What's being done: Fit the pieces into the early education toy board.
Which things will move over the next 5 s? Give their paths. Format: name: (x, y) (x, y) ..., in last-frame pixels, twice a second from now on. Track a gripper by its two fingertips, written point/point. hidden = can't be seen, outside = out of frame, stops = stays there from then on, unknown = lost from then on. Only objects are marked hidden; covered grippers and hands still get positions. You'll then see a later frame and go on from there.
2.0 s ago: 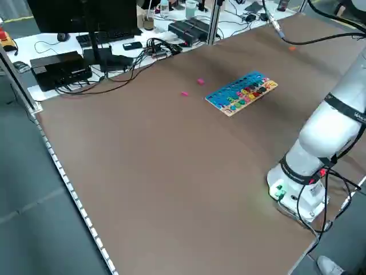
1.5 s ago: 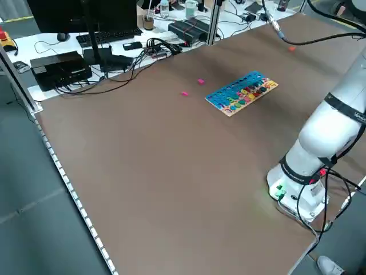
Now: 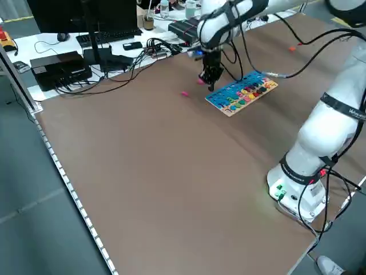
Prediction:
blue wooden puzzle board: (242, 92) (242, 92) (242, 92) (243, 92) (246, 89) (250, 86) (253, 83) (257, 80) (264, 77) (269, 73) (271, 70)
robot gripper: (210, 91)/(212, 90) (212, 98)/(214, 97) (214, 105)/(215, 104) (216, 110)/(218, 109) (221, 106)/(222, 105) (225, 103)/(227, 102) (230, 99)/(231, 98) (234, 95)/(236, 94) (242, 91)/(244, 90) (248, 88)/(250, 86) (251, 84)/(252, 83)

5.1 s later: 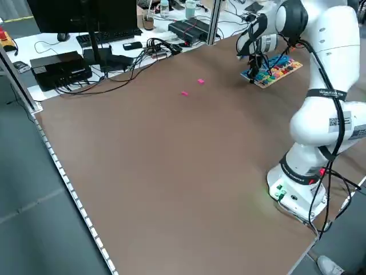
robot gripper: (251, 84)/(253, 82) (243, 78)/(245, 76) (235, 73)/(238, 70) (224, 68)/(229, 65) (206, 70)/(212, 66) (199, 72)/(205, 68) (199, 74)/(206, 70) (199, 76)/(206, 72) (199, 77)/(206, 73) (199, 78)/(206, 74) (199, 81)/(206, 77)

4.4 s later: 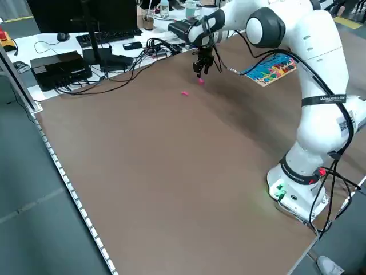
chunky pink puzzle piece: (201, 81) (201, 81) (201, 81) (201, 81) (201, 81) (201, 81) (201, 81) (201, 81) (201, 81) (201, 81) (210, 76)
robot gripper: (198, 78)/(206, 74) (199, 80)/(206, 76) (199, 83)/(207, 79) (200, 84)/(207, 80) (200, 85)/(207, 81) (200, 85)/(206, 82) (199, 85)/(206, 82) (199, 84)/(205, 81) (199, 83)/(204, 80) (199, 82)/(203, 80) (208, 77)/(212, 75)

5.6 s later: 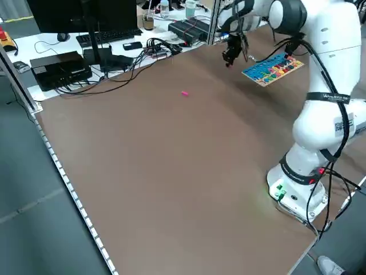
chunky pink puzzle piece: (229, 66) (252, 72) (256, 74) (260, 76) (264, 78) stops
robot gripper: (227, 67)/(231, 65) (250, 73)/(254, 70) (255, 75)/(259, 73) (259, 77)/(263, 75) (262, 79)/(266, 76) stops

